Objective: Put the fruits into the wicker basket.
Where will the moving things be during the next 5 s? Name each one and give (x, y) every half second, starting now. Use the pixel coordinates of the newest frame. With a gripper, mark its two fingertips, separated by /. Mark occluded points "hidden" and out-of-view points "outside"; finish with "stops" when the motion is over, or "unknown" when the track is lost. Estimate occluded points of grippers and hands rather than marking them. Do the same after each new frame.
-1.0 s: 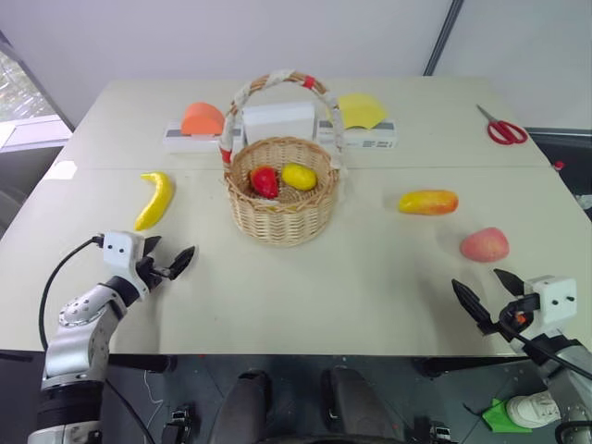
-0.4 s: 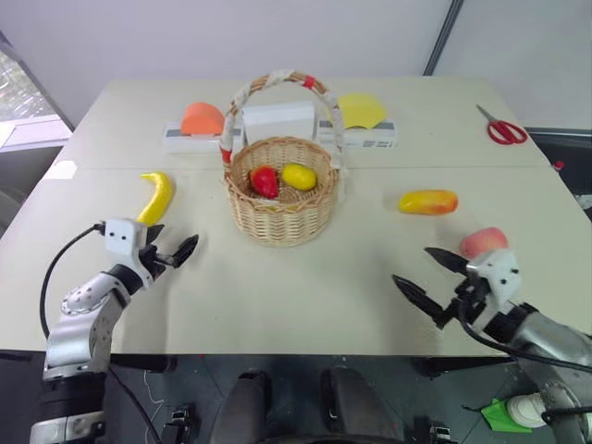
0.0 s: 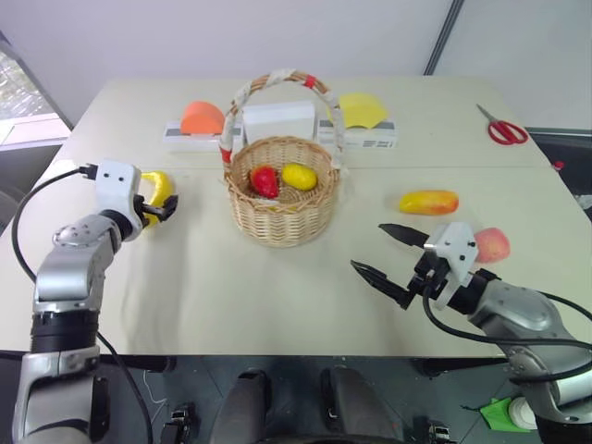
yellow banana: (157, 200) (154, 187) (147, 163) (259, 172) (285, 176) (276, 193) stops
yellow-orange mango: (428, 202) (428, 202) (428, 202) (428, 202) (428, 202) (428, 201) (427, 201) (373, 171) (288, 169) (279, 184) (277, 188)
left gripper: (139, 191)/(178, 195) (141, 190)/(167, 193) (139, 172)/(163, 175) (241, 188)/(257, 202) (276, 168)/(292, 191) (284, 166)/(302, 201) (291, 202)/(304, 242) (240, 191)/(261, 222) (231, 190)/(254, 219) (254, 197)/(275, 230) (285, 208)/(303, 245)
right gripper: (350, 260)/(377, 226) (341, 262)/(367, 224) (336, 262)/(360, 220) (327, 251)/(350, 208) (339, 244)/(366, 207) (401, 219)/(426, 186) (408, 214)/(418, 188) (356, 184)/(364, 155) (269, 180)/(279, 135) (310, 196)/(331, 152) (379, 215)/(407, 189)

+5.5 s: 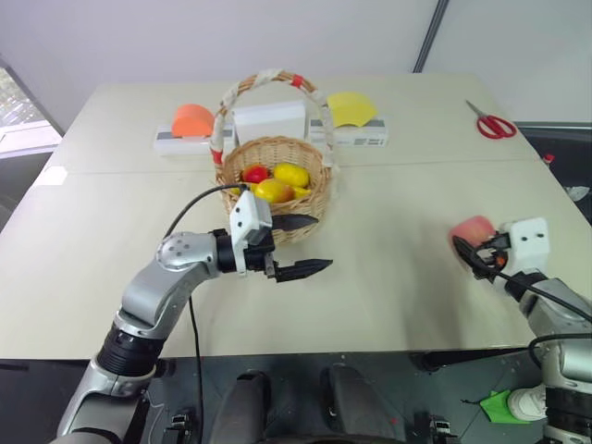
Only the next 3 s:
yellow banana: (271, 192) (277, 191) (278, 191) (279, 190) (280, 190) (337, 185) (389, 178)
yellow-orange mango: (275, 191) (279, 191) (280, 191) (281, 191) (282, 191) (338, 186) (393, 179)
pink peach: (473, 235) (314, 172) (276, 158) (277, 166) (280, 166) (342, 164) (402, 163)
wicker basket: (282, 173) (282, 173) (282, 173) (283, 172) (285, 171) (348, 168) (408, 164)
red strawberry: (263, 178) (263, 178) (263, 178) (263, 177) (263, 176) (322, 171) (380, 166)
yellow lemon: (299, 176) (299, 176) (299, 176) (300, 176) (302, 176) (363, 177) (419, 179)
left gripper: (319, 220)/(333, 262) (251, 198)/(273, 229) (238, 196)/(264, 226) (240, 195)/(267, 222) (243, 192)/(270, 217) (232, 196)/(258, 220) (212, 202)/(239, 221)
right gripper: (452, 236)/(487, 228) (296, 183)/(329, 160) (273, 182)/(303, 146) (311, 175)/(334, 153) (326, 145)/(339, 145) (370, 172)/(393, 164) (406, 207)/(442, 188)

